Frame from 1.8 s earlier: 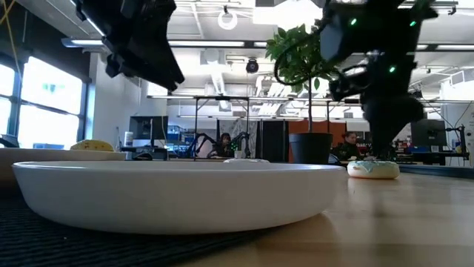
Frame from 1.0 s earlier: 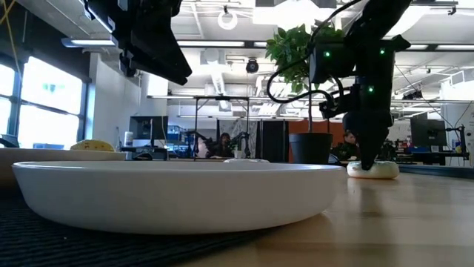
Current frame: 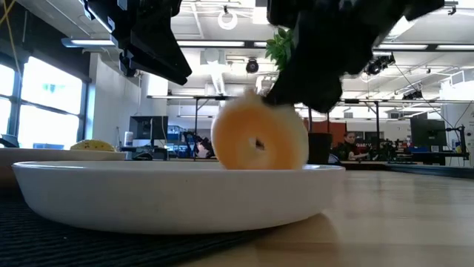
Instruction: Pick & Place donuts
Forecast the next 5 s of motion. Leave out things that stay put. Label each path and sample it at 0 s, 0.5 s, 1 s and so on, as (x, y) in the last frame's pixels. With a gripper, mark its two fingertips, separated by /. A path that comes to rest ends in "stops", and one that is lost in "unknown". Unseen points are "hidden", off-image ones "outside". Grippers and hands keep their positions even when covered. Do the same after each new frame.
blue frosted donut: (260, 142) (258, 155) (256, 165) (256, 165) (256, 165) (256, 165) (256, 165) (257, 165) (262, 165) (267, 165) (267, 165)
white frosted donut: hidden hidden hidden hidden hidden hidden hidden (218, 145) (192, 152) (185, 154) (185, 154)
white plate: (179, 195) (206, 188) stops
robot's left gripper: (186, 80)/(190, 73) (186, 80)/(190, 73) (183, 81)/(187, 72) (221, 97)/(225, 92) (245, 143)/(251, 141) (242, 164)/(250, 166) (241, 152)/(241, 152) (211, 123)/(211, 123) (193, 134)/(193, 133) (193, 140)/(188, 133) (209, 108)/(202, 95)
robot's right gripper: (262, 100)/(262, 101) (265, 125)/(263, 130) (255, 89)/(252, 103) (353, 99)/(345, 107) (404, 117)/(394, 117) (421, 113)/(410, 112) (421, 112)/(410, 110) (420, 112)/(411, 110) (419, 112)/(410, 110) (445, 112)/(434, 110) outside

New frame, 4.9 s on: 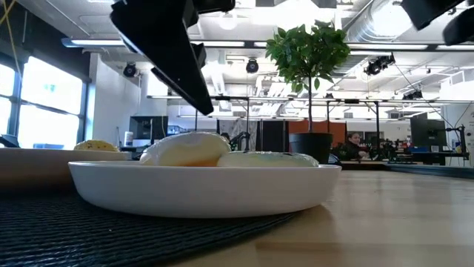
purple frosted donut: hidden hidden hidden (440, 157) (317, 70) (252, 57) (244, 107) (246, 136) (258, 137) (263, 140) (264, 141)
robot's left gripper: (206, 111)/(199, 98) (209, 107)/(199, 97) (219, 94)/(209, 81) (220, 70)/(215, 56) (169, 72)/(171, 64) (133, 49)/(135, 40) (128, 50)/(131, 40) (128, 51)/(130, 41) (130, 38)/(131, 29) outside (96, 22)/outside
robot's right gripper: outside outside outside outside (345, 78)/(344, 78) (281, 74)/(280, 73) (291, 97)/(274, 90) (274, 86)/(257, 70) (335, 26)/(325, 22) (394, 19)/(381, 28) outside/(401, 1)

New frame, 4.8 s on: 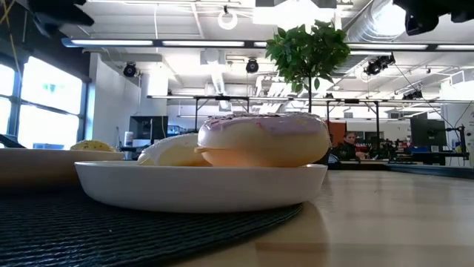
robot's left gripper: (95, 18)/outside (108, 21)/outside (136, 63)/(132, 52) (132, 71)/(127, 61) (131, 72)/(126, 63) (130, 80)/(125, 71) (127, 94)/(121, 88) stops
robot's right gripper: outside outside (429, 6)/(411, 14) outside/(416, 9) outside/(437, 2) outside/(454, 9) (455, 18)/(428, 29) (437, 28)/(415, 37) stops

